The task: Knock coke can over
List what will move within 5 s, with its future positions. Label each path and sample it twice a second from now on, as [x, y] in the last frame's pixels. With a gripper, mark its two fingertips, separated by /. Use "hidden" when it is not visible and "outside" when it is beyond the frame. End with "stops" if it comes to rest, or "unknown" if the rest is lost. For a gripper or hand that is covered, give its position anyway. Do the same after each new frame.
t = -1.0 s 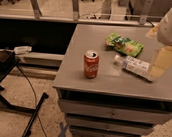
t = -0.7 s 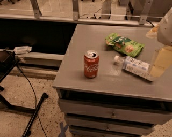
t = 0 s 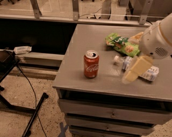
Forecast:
red Coca-Cola can: [91, 64] [91, 64] [91, 64] [91, 64] [91, 64] [89, 64] [85, 65] [82, 63] [78, 55] [76, 37] [80, 38]
robot gripper: [125, 82]/[129, 40] [101, 77]/[110, 39] [95, 72]/[107, 34] [83, 76]/[101, 43] [75, 75]/[98, 46] [70, 72]/[94, 48] [69, 67]/[88, 49] [70, 61]/[82, 48] [64, 53]/[75, 39] [60, 38]/[70, 22] [66, 41]/[72, 26]

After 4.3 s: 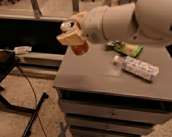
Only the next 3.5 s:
red Coca-Cola can: [75, 37] [79, 38] [83, 39] [86, 42] [87, 49] [86, 58] [80, 65] [76, 68]
robot gripper: [58, 38]/[69, 20] [64, 40]/[71, 24] [70, 42]/[74, 29] [76, 47]/[76, 35] [79, 57]/[79, 45] [79, 69]/[78, 56] [78, 77]/[76, 60] [78, 80]/[76, 59]

